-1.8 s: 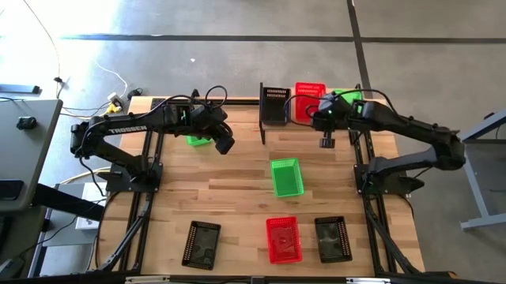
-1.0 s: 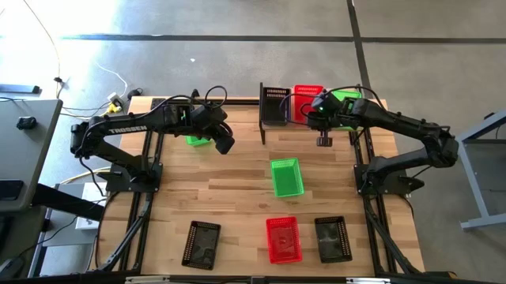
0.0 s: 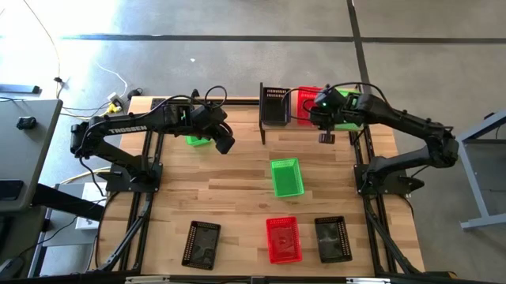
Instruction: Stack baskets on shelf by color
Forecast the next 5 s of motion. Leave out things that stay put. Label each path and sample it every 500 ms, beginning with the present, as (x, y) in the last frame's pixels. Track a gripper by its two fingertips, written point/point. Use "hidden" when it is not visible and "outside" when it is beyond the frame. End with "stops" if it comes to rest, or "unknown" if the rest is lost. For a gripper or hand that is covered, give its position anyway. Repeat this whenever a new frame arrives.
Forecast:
green plastic basket: (286, 177) (286, 177) (286, 177) (286, 177) (286, 177) (286, 177) (286, 177) (287, 177) (289, 182) (290, 183) (300, 163)
robot's right gripper: (315, 122)/(316, 117) (310, 126)/(311, 121) (302, 158)/(303, 153) (295, 183)/(296, 178) (291, 195)/(291, 190) (288, 197)/(288, 192) (286, 199)/(287, 194) (288, 199)/(289, 195) (289, 200)/(289, 199) (287, 203)/(287, 203) (299, 182)/(299, 182)

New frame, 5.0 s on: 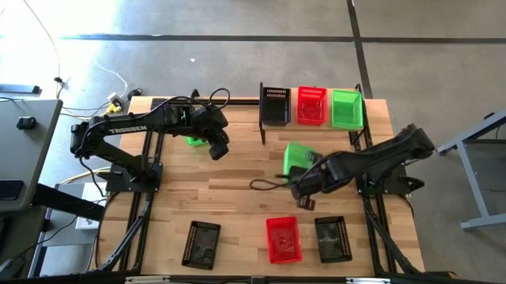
green plastic basket: (300, 163) (313, 134) (334, 107) (348, 100) (348, 101) (350, 101) (352, 100) (354, 99) (356, 101) (354, 106) (354, 105)
robot's right gripper: (299, 182)/(299, 182) (314, 155)/(314, 155) (335, 129)/(335, 129) (349, 118)/(349, 118) (347, 118)/(347, 118) (347, 117)/(347, 117) (348, 117)/(348, 117) (347, 119)/(347, 119) (355, 116)/(355, 116) (356, 122)/(356, 122) (354, 124)/(354, 124)

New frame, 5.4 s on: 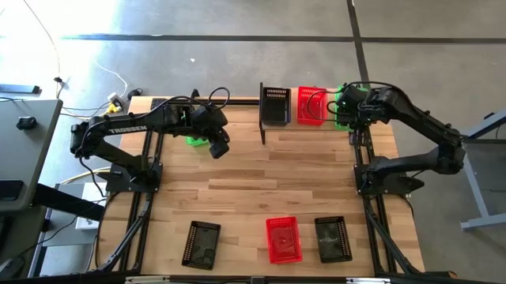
robot's left gripper: (222, 130)/(226, 137) (222, 130)/(226, 137) (222, 130)/(226, 137) (222, 129)/(226, 137) (222, 130)/(226, 137) (220, 144)/(224, 150) (220, 168)/(222, 176) (213, 194)/(213, 202) (189, 208)/(194, 215) (184, 221)/(191, 225) (185, 232)/(193, 235)
robot's right gripper: (352, 123)/(352, 123) (351, 122)/(352, 118) (352, 119)/(354, 113) (352, 123)/(354, 117) (347, 134)/(349, 129) (343, 143)/(345, 138) (328, 160)/(330, 155) (307, 187)/(308, 182) (301, 200)/(303, 195) stops

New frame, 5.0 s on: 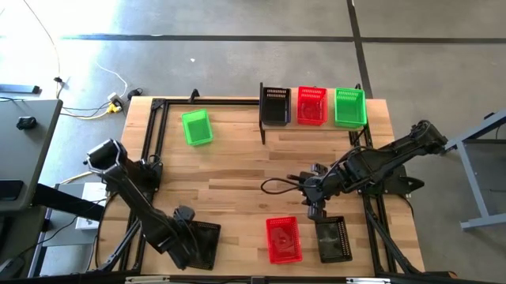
black plastic basket: (202, 245) (202, 245) (205, 246) (217, 236) (231, 208) (244, 176) (245, 171) (246, 168) (251, 168) (253, 166) (260, 169)
robot's left gripper: (185, 232)/(193, 235) (187, 237)/(195, 240) (192, 241)/(195, 242) (208, 236)/(208, 236) (219, 205)/(219, 205) (233, 174)/(233, 174) (234, 166)/(234, 166) (234, 165)/(234, 165) (239, 166)/(239, 166) (242, 165)/(242, 165) (240, 163)/(245, 164)
robot's right gripper: (303, 203)/(303, 197) (303, 204)/(304, 198) (304, 205)/(304, 199) (306, 205)/(305, 198) (299, 206)/(296, 200) (277, 198)/(274, 192) (255, 197)/(253, 191) (251, 194)/(249, 188) (254, 188)/(253, 184) (256, 184)/(256, 184) (260, 184)/(260, 184)

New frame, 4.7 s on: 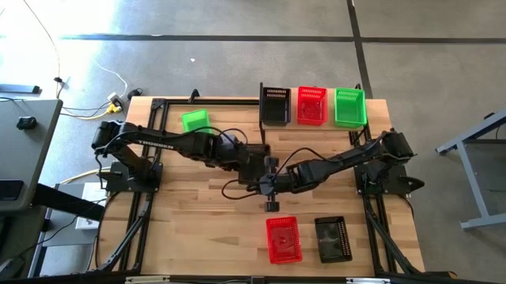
black plastic basket: (254, 166) (265, 170) (269, 170) (270, 161) (276, 118) (278, 102) (276, 104) (278, 102) stops
robot's left gripper: (241, 165)/(243, 166) (239, 159)/(245, 162) (236, 143)/(240, 146) (230, 124)/(233, 127) (230, 118)/(234, 122) (226, 121)/(230, 125) stops
robot's right gripper: (256, 184)/(256, 184) (266, 186)/(266, 186) (272, 189)/(272, 189) (273, 178)/(273, 178) (276, 136)/(276, 136) (279, 115)/(279, 115) (279, 122)/(279, 122) (282, 118)/(282, 118) (283, 114)/(283, 114) stops

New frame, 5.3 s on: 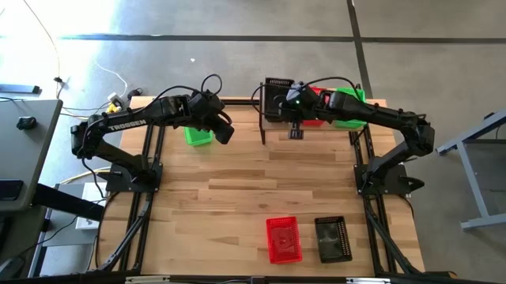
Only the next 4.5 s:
robot's right gripper: (282, 113)/(282, 113) (285, 115)/(285, 115) (285, 114)/(285, 109) (285, 111)/(286, 106) (285, 111)/(287, 105) (288, 113)/(290, 107) (285, 104)/(287, 99) (285, 109)/(287, 104) (282, 108)/(284, 104) (279, 105)/(281, 101)

